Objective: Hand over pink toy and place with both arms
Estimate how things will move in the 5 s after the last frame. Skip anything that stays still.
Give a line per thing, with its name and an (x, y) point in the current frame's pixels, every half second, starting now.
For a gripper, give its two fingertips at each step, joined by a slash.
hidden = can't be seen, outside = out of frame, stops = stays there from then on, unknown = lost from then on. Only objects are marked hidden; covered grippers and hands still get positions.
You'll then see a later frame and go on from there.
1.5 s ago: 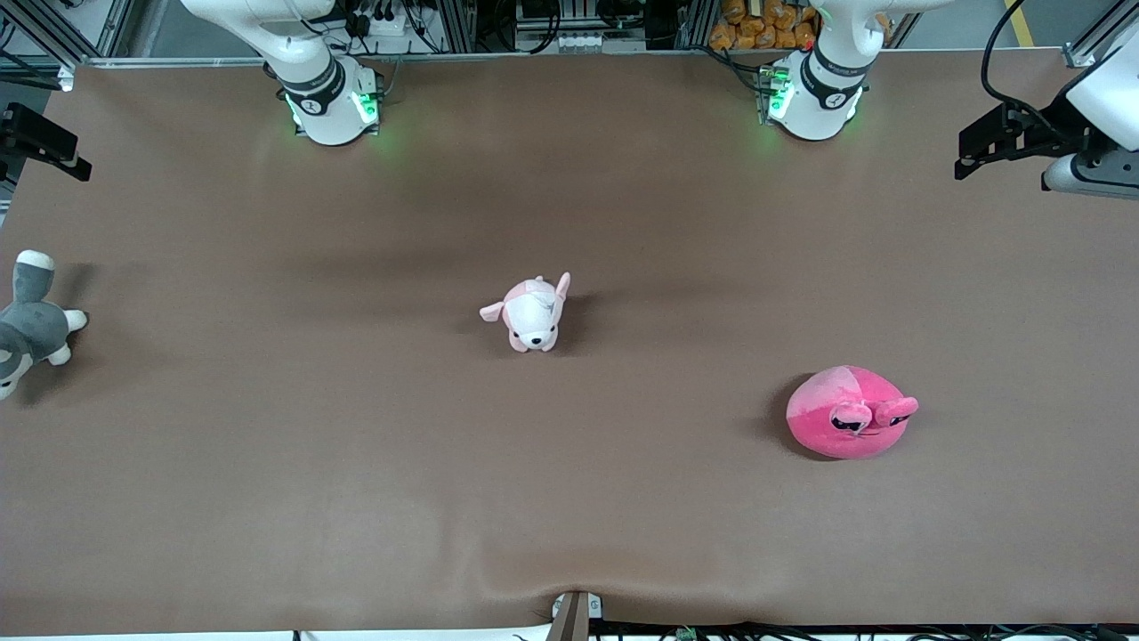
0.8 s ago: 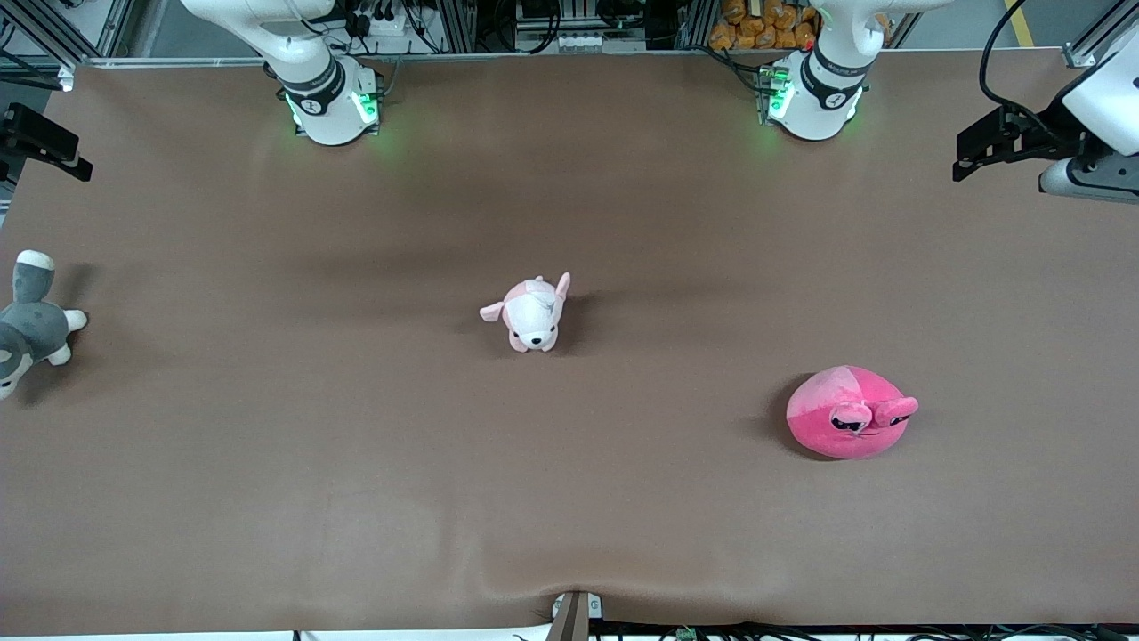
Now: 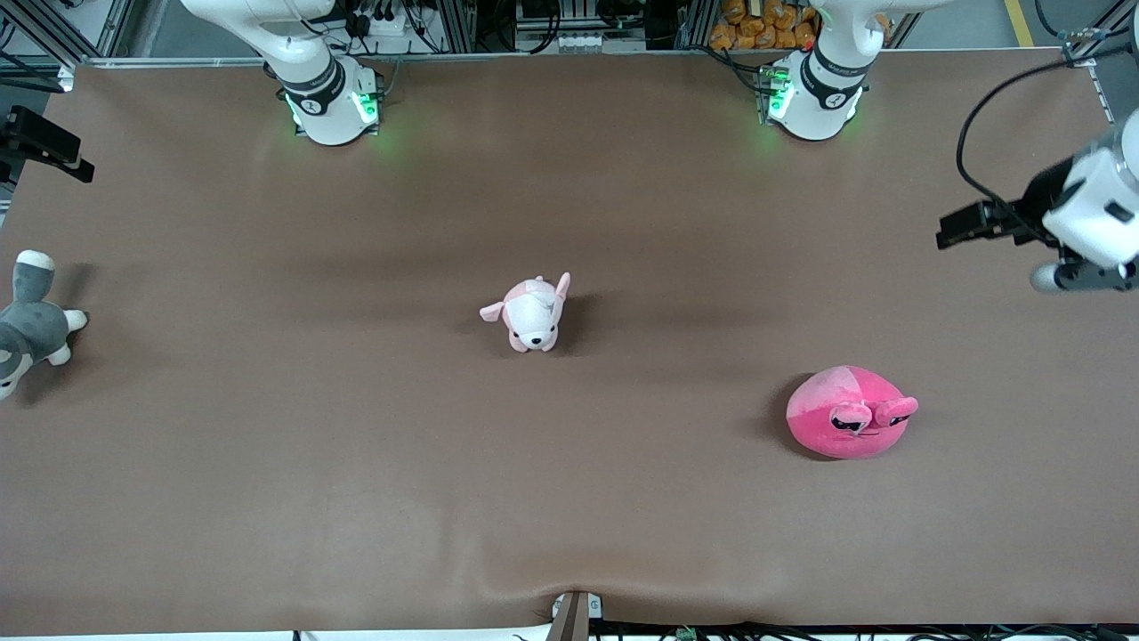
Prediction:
bright pink round plush toy: (849, 413) (849, 413) (849, 413) (849, 413) (849, 413) (849, 413) (853, 429) (858, 448) (761, 412) (645, 359) (605, 343)
robot's left gripper: (946, 247)/(1017, 241) (936, 320)/(993, 293) (896, 358)/(932, 318) (908, 408)/(911, 354) (919, 431)/(901, 377) (901, 425)/(888, 389) (904, 424)/(899, 417) (908, 437)/(902, 429) (814, 400)/(809, 392) (677, 341)/(674, 333) (619, 310)/(616, 303)
robot's right gripper: (9, 174)/(88, 174) (9, 175)/(88, 175) (9, 175)/(88, 175) (16, 187)/(92, 188) (31, 218)/(100, 223) (32, 233)/(99, 240) (94, 220)/(156, 244) (197, 221)/(240, 263) (293, 235)/(307, 297) (426, 236)/(421, 306) (488, 272)/(475, 339)

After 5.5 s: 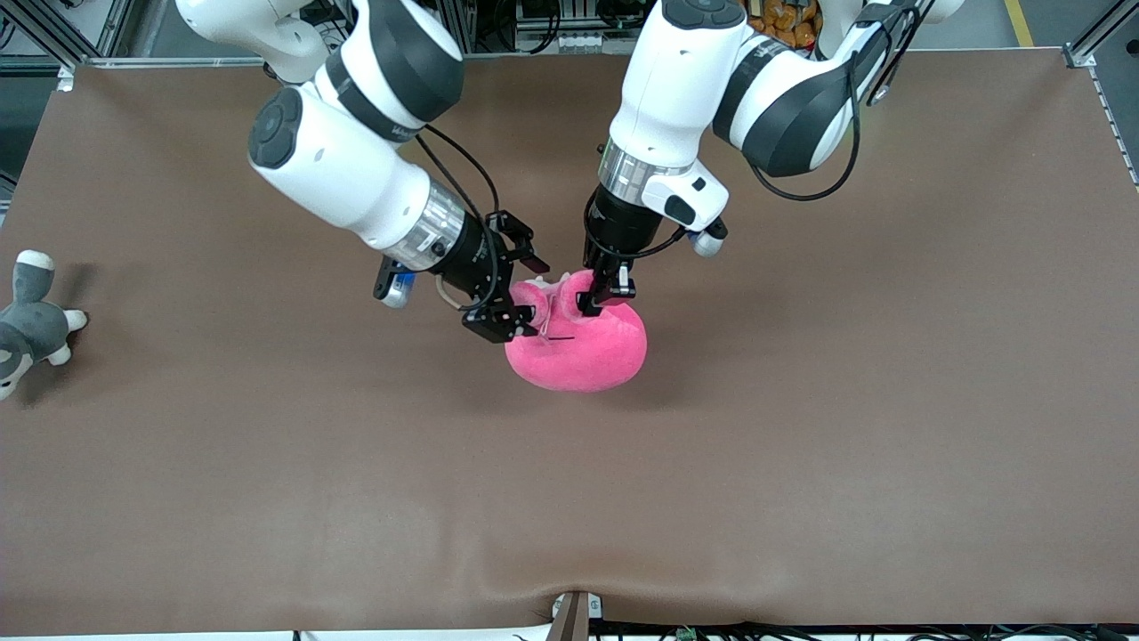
bright pink round plush toy: (575, 335) (577, 337) (570, 338) (499, 358) (371, 374) (256, 379) (246, 357) (233, 349) stops
robot's left gripper: (592, 310)/(589, 303) (591, 312)/(589, 305) (591, 314)/(588, 305) (618, 341)/(609, 303) (693, 377)/(691, 324) (740, 387)/(748, 333) (791, 376)/(811, 324) (816, 350)/(856, 310) (853, 322)/(909, 299) (916, 285)/(983, 285) (951, 265)/(1023, 269)
robot's right gripper: (543, 272)/(532, 334) (537, 308)/(535, 323) (529, 318)/(527, 324) (467, 334)/(465, 341) (325, 352)/(322, 359) (195, 355)/(193, 362) (187, 342)/(186, 348) (178, 339)/(177, 345) (141, 310)/(143, 357) (128, 274)/(148, 334) (87, 206)/(132, 253)

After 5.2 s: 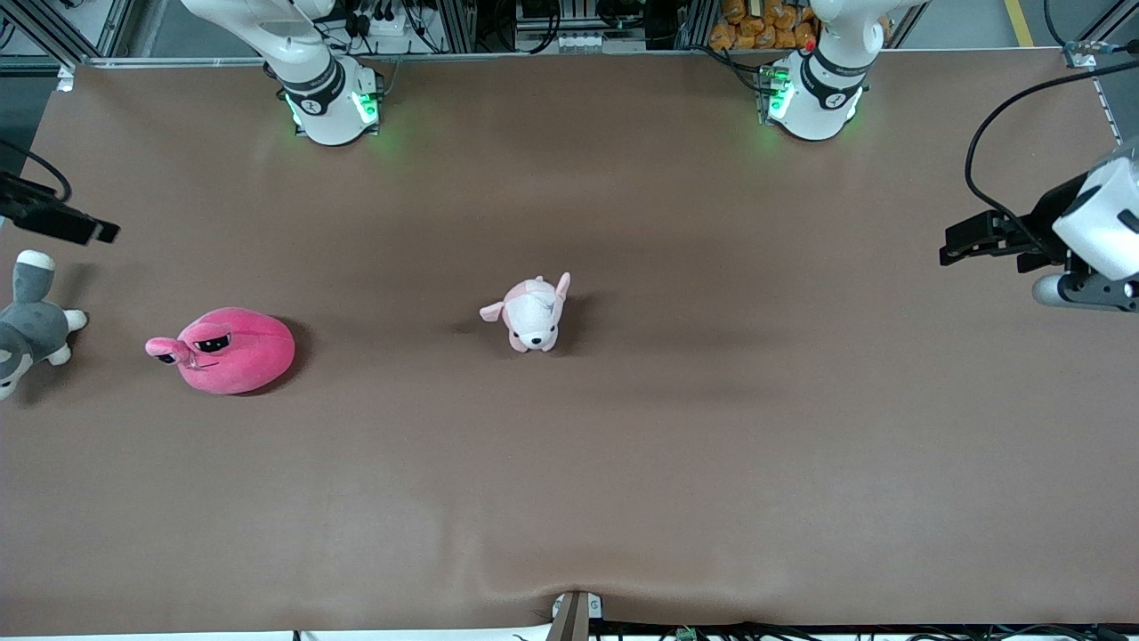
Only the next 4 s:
robot's left gripper: (947, 263)/(1020, 268) (942, 243)/(1019, 251) (952, 227)/(1029, 232) (934, 172)/(1018, 181) (933, 155)/(1015, 161) (948, 190)/(1028, 194) (951, 205)/(1032, 209) stops
robot's right gripper: (58, 199)/(116, 234) (7, 182)/(73, 200) outside/(55, 189) outside/(43, 169) outside/(69, 166) outside/(75, 167) outside/(68, 168) outside/(73, 168) outside/(77, 183)

